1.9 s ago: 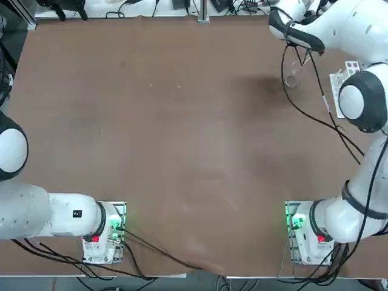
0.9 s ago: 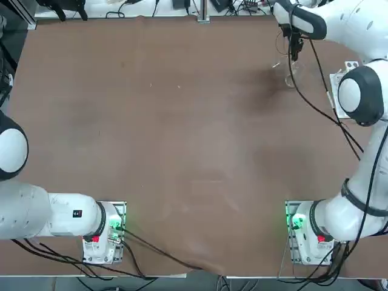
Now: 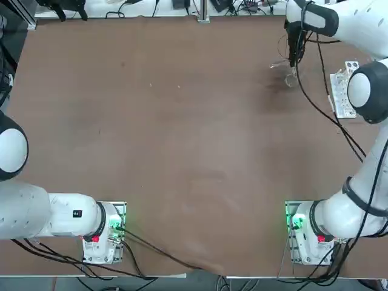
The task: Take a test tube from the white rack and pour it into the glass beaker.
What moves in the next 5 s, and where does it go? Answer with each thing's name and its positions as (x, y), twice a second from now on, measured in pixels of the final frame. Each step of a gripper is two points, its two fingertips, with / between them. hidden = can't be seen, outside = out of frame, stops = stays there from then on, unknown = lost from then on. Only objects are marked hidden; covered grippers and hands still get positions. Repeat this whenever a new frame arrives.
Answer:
clear glass test tube: (283, 63) (283, 63) (283, 64) (283, 63) (284, 62) (286, 61) (287, 60) (290, 61) (293, 62) (320, 60) (343, 62)
right gripper: (292, 62)/(292, 66) (291, 63)/(292, 67) (290, 64)/(290, 69) (290, 64)/(291, 69) (291, 64)/(291, 69) (291, 63)/(293, 69) (293, 63)/(293, 68) (296, 63)/(297, 68) (300, 63)/(301, 68) (325, 60)/(327, 64) (350, 53)/(353, 56)

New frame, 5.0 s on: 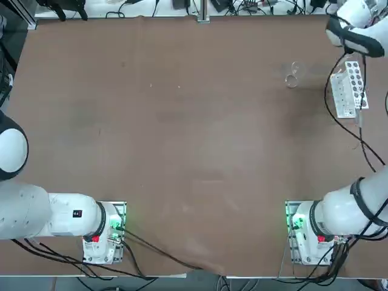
right gripper: (350, 53)/(353, 56) (356, 53)/(360, 55) (358, 55)/(361, 56) (357, 56)/(361, 57) (356, 56)/(359, 57) (354, 57)/(358, 58) (353, 57)/(357, 58) (351, 60)/(355, 60) (349, 63)/(352, 64) (346, 65)/(351, 66) (344, 66)/(351, 67)

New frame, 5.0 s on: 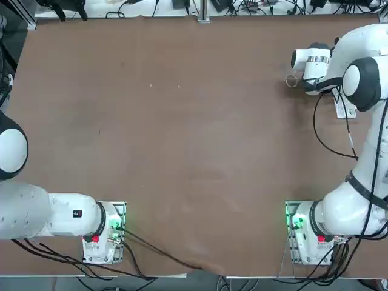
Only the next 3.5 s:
right gripper: (344, 66)/(351, 67) (337, 65)/(357, 67) (338, 57)/(360, 60) (338, 47)/(361, 50) (331, 44)/(351, 45) (330, 34)/(353, 36) (336, 24)/(359, 25) (334, 22)/(356, 22)

